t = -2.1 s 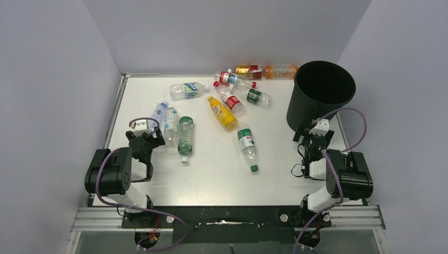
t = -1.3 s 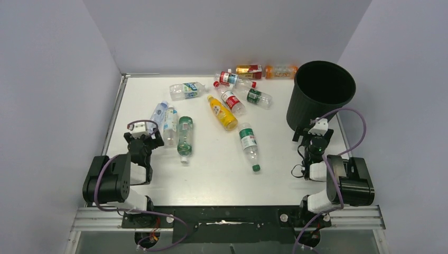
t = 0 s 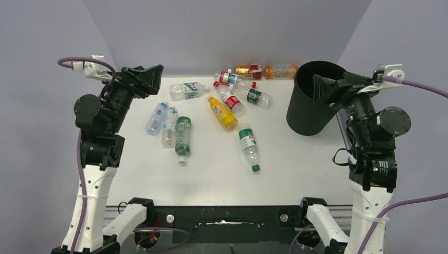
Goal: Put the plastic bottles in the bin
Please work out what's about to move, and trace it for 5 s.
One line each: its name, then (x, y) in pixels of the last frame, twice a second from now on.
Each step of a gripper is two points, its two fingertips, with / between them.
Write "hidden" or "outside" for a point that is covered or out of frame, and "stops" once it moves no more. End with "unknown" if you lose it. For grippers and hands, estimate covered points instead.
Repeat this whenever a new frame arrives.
clear water bottle with green cap: (249, 147) (249, 146) (248, 147) (249, 147) (250, 147) (249, 147) (247, 149) (252, 152) (265, 128) (279, 96) (315, 62)
robot's left gripper: (142, 66)/(160, 65) (166, 87)/(178, 88) (184, 118)/(194, 113) (184, 130)/(197, 125) (182, 152)/(195, 148) (179, 165)/(193, 161) (176, 161)/(192, 156) (176, 163)/(191, 157) (174, 161)/(189, 153) (177, 159)/(192, 152) (180, 157)/(195, 151)
robot's right gripper: (316, 74)/(344, 71) (311, 94)/(334, 93) (271, 123)/(289, 126) (255, 137)/(275, 138) (233, 135)/(252, 131) (234, 138)/(253, 133) (239, 149)/(258, 144) (246, 149)/(261, 146) (250, 140)/(260, 137) (272, 88)/(283, 88) (310, 55)/(322, 59)

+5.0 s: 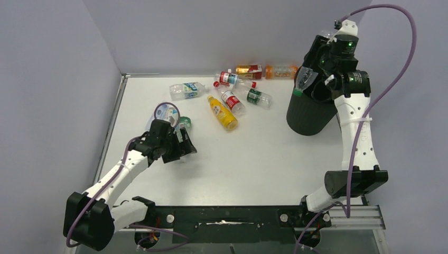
clear water bottle with green cap: (314, 63) (325, 62) (322, 73) (312, 85) (307, 89) stops
green-labelled bottle with white cap: (183, 139) (183, 139) (183, 139) (183, 139) (183, 139) (183, 139) (183, 137) (185, 136) (192, 138) (197, 142) (198, 146)
robot's left gripper: (180, 157)/(195, 151) (181, 156)/(196, 150) (180, 155)/(195, 149) (180, 156)/(195, 150) (175, 155)/(191, 149) (170, 153)/(187, 147) (172, 149)/(187, 144) (176, 147)/(187, 143) (187, 154)/(197, 150) (189, 155)/(198, 152) (188, 159)/(197, 157)
robot's right gripper: (307, 57)/(319, 60) (326, 49)/(339, 54) (328, 52)/(344, 58) (325, 52)/(346, 60) (282, 68)/(303, 72) (251, 107)/(269, 107) (249, 115)/(267, 114) (249, 120)/(268, 120) (247, 116)/(266, 116) (242, 112)/(260, 114) (232, 117)/(249, 119)

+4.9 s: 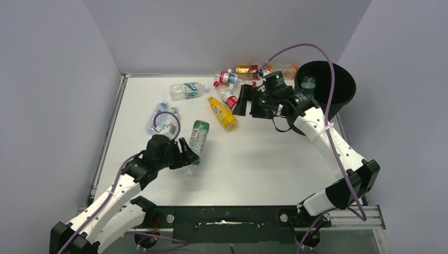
green-labelled bottle with white cap: (197, 146) (202, 147) (208, 145) (212, 144) (214, 143) (226, 132) (260, 101) (294, 82) (322, 72) (340, 71) (330, 91)
robot's left gripper: (188, 160)/(197, 157) (193, 162)/(201, 159) (200, 161)/(207, 157) (204, 160)/(210, 156) (207, 159)/(213, 155) (204, 156)/(214, 150) (199, 155)/(211, 151) (199, 156)/(210, 151) (198, 156)/(210, 152) stops
robot's right gripper: (234, 113)/(251, 115) (228, 126)/(243, 128) (223, 129)/(236, 131) (213, 125)/(223, 128) (212, 127)/(218, 129) (220, 117)/(227, 119) (259, 81)/(267, 84) (314, 58)/(322, 64) (346, 48)/(355, 56) (356, 54)/(366, 63) (341, 57)/(358, 67)

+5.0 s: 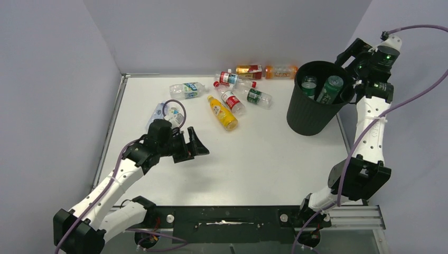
clear bottle with white and light-blue label: (169, 127) (170, 127) (171, 126) (171, 125) (172, 125) (180, 122) (194, 118) (209, 123) (225, 129) (230, 130) (239, 121)
robot's left gripper: (194, 156)/(208, 151) (168, 142)/(184, 135) (157, 140)/(174, 134) (152, 138)/(170, 134) (160, 138)/(174, 135) (168, 138)/(180, 136) (181, 134)/(193, 133) (198, 137)/(209, 137) (212, 142)/(222, 143) (215, 143)/(225, 144) (209, 143)/(225, 145)
robot's right gripper: (339, 56)/(357, 66) (307, 56)/(326, 62) (265, 85)/(283, 87) (258, 105)/(276, 106) (258, 110)/(276, 112) (258, 114)/(275, 116) (251, 112)/(267, 113) (236, 110)/(248, 112) (226, 112)/(238, 114) (225, 116)/(233, 117) (235, 108)/(245, 110)

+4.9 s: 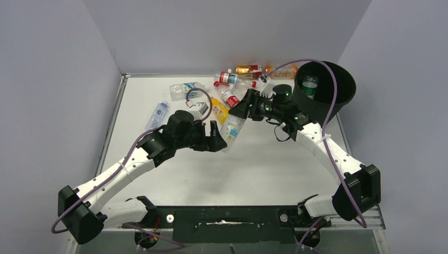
clear bottle with white and light-blue label: (233, 126) (276, 88) (311, 72) (332, 72) (332, 81) stops
yellow juice bottle: (223, 113) (223, 113) (223, 113) (223, 113) (223, 113) (223, 113) (223, 113) (223, 113) (223, 112) (223, 117) (227, 123)
robot's left gripper: (210, 143)/(226, 144) (205, 144)/(221, 145) (203, 148)/(219, 149) (203, 148)/(220, 150) (204, 149)/(220, 151) (202, 143)/(219, 142) (205, 129)/(221, 124) (218, 126)/(231, 117) (222, 127)/(234, 117) (220, 132)/(228, 125) (225, 138)/(236, 135)
robot's right gripper: (230, 112)/(239, 113) (278, 68)/(289, 70) (324, 55)/(335, 62) (347, 55)/(358, 64) (341, 58)/(357, 70) (335, 55)/(354, 66) (280, 84)/(299, 88) (272, 102)/(291, 104) (273, 109)/(292, 109) (271, 113)/(290, 114) (265, 114)/(282, 114)

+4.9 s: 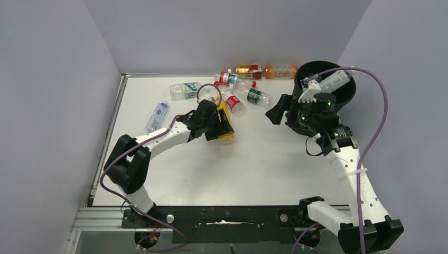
yellow juice bottle: (224, 121) (236, 130) (236, 133) (234, 134) (233, 135) (265, 114) (297, 93) (321, 77) (318, 78) (316, 79) (314, 80)
robot's left gripper: (222, 136)/(232, 132) (230, 150)/(239, 152) (227, 156)/(236, 159) (222, 158)/(231, 162) (210, 158)/(223, 162) (200, 166)/(213, 169) (198, 167)/(213, 169) (199, 166)/(214, 167) (208, 158)/(225, 159) (201, 139)/(219, 137) (160, 120)/(176, 112)
robot's right gripper: (267, 113)/(285, 114) (258, 111)/(273, 114) (236, 118)/(250, 121) (220, 130)/(229, 131) (225, 120)/(233, 121) (297, 63)/(306, 67) (329, 55)/(337, 61) (317, 54)/(334, 62) (331, 56)/(351, 65) (314, 65)/(330, 73) (300, 68)/(316, 74)

